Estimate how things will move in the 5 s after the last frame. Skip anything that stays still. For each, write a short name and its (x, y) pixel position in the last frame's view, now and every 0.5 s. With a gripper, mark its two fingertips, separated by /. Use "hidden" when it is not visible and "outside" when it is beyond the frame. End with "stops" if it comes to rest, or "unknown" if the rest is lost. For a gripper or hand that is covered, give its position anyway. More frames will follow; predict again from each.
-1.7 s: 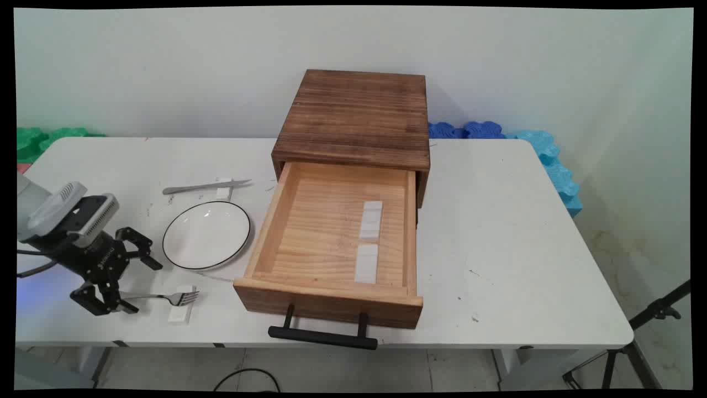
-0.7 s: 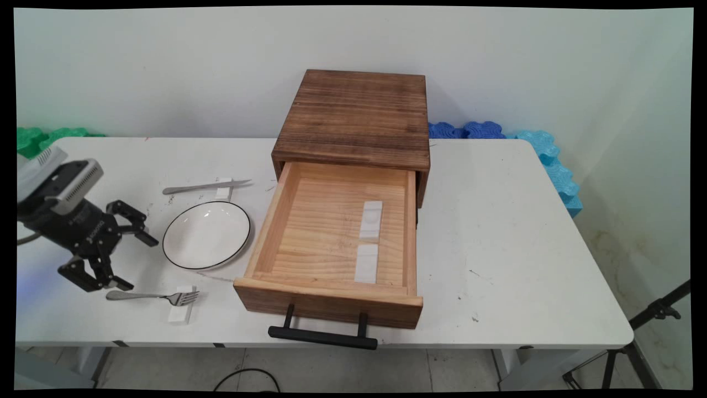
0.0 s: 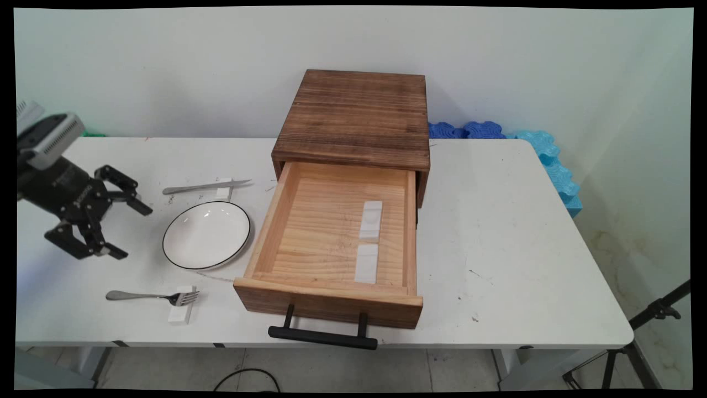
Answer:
black robot gripper: (125, 255)/(150, 212) (123, 225)/(146, 183) (126, 200)/(146, 160) (131, 175)/(147, 138) (141, 165)/(154, 128) (157, 167)/(165, 133) (172, 169)/(177, 138) (183, 176)/(186, 148) (188, 182)/(191, 155) (193, 188)/(196, 160) (197, 192)/(201, 167)

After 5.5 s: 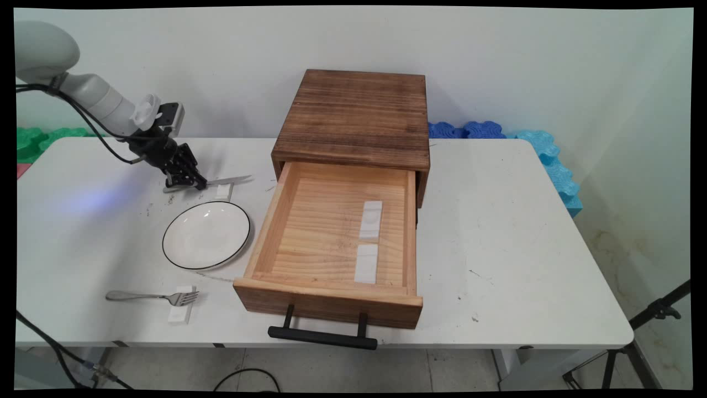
silver table knife: (208, 182) (205, 183) (200, 179) (194, 172) (193, 167) (201, 166) (220, 167) (247, 170) (275, 172) (301, 175) (323, 180)
black robot gripper: (202, 187)/(204, 181) (200, 187)/(202, 181) (194, 182)/(196, 177) (188, 176)/(191, 171) (187, 171)/(191, 166) (195, 169)/(198, 164) (214, 171)/(218, 165) (239, 173)/(243, 167) (266, 175)/(270, 169) (292, 178)/(294, 172) (313, 183)/(315, 177)

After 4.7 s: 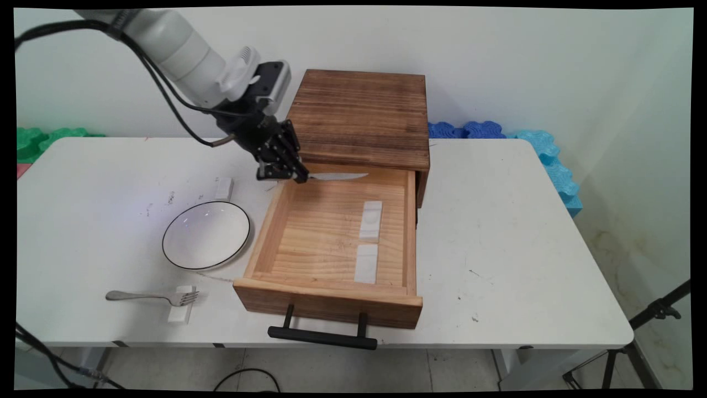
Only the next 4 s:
silver table knife: (314, 177) (330, 183) (337, 190) (342, 195) (344, 200) (346, 206) (348, 210) stops
black robot gripper: (304, 180)/(306, 174) (320, 186)/(323, 180) (330, 195)/(333, 188) (335, 199)/(337, 193) (338, 204)/(340, 198) (341, 209)/(343, 203) (342, 213)/(345, 207) (343, 216)/(346, 208) (340, 228)/(348, 196)

